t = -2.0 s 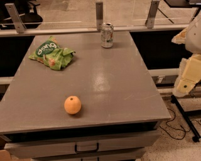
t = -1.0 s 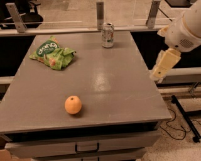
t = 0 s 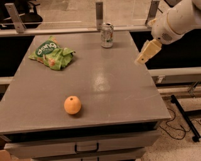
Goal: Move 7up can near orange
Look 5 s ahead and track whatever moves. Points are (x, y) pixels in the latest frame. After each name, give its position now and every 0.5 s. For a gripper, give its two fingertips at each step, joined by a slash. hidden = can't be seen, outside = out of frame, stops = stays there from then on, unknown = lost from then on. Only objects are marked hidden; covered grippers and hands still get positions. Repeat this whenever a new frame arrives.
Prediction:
silver 7up can: (107, 35) (107, 35) (107, 35) (107, 35) (107, 35) (107, 34) (108, 30) (106, 32) (105, 35) (102, 45) (99, 56)
robot gripper: (137, 63)/(148, 24) (128, 57)/(142, 26) (117, 51)/(130, 27) (106, 45)/(118, 26) (98, 41)/(108, 28) (100, 36)/(105, 30) (101, 33)/(106, 26) (100, 36)/(105, 28) (99, 38)/(103, 30) (96, 50)/(101, 40) (93, 61)/(98, 50)

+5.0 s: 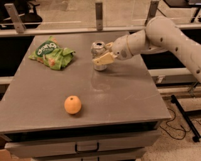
silver 7up can: (99, 56) (99, 56) (96, 54) (92, 53) (91, 55) (89, 65) (89, 73) (89, 78) (89, 81) (88, 83) (88, 83)
robot gripper: (93, 61)/(98, 50) (93, 61)/(98, 50) (89, 60)/(95, 48) (84, 60)/(91, 46) (84, 61)/(90, 48) (82, 72)/(88, 57) (83, 81)/(88, 65) (84, 86)/(89, 70) (83, 91)/(88, 73) (87, 94)/(91, 70) (99, 91)/(99, 56)

